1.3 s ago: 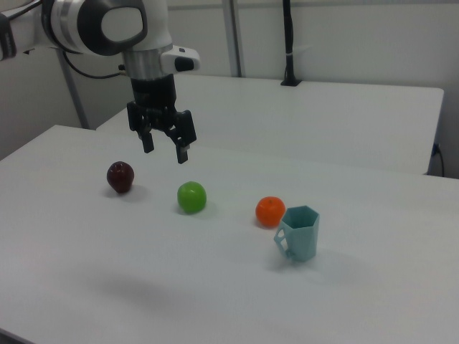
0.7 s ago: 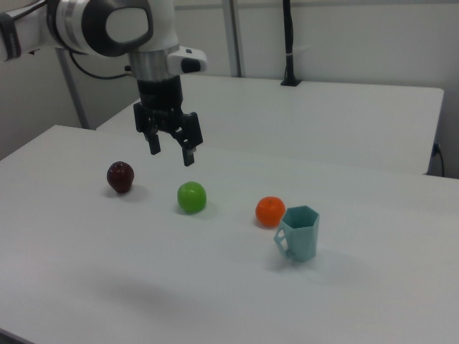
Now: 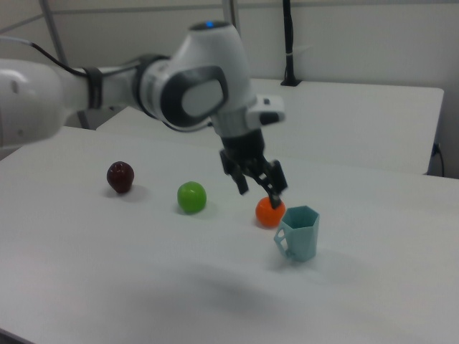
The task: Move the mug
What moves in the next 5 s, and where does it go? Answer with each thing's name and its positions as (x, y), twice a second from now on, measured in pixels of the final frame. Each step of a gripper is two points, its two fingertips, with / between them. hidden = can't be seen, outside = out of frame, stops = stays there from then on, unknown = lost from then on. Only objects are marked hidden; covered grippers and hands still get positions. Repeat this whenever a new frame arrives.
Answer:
light blue hexagonal mug: (298, 234) (298, 234) (298, 234) (298, 234) (298, 230) (298, 220) (279, 209) (209, 193) (180, 198) (173, 214) (165, 230)
gripper: (275, 206)/(245, 193) (294, 235)/(265, 219) (300, 248)/(272, 232) (298, 250)/(273, 236) (290, 249)/(280, 243) (289, 248)/(281, 243) (280, 218)/(271, 214) (205, 191)/(196, 187) (157, 226)/(148, 224) (156, 241)/(148, 239) (159, 245)/(144, 241)

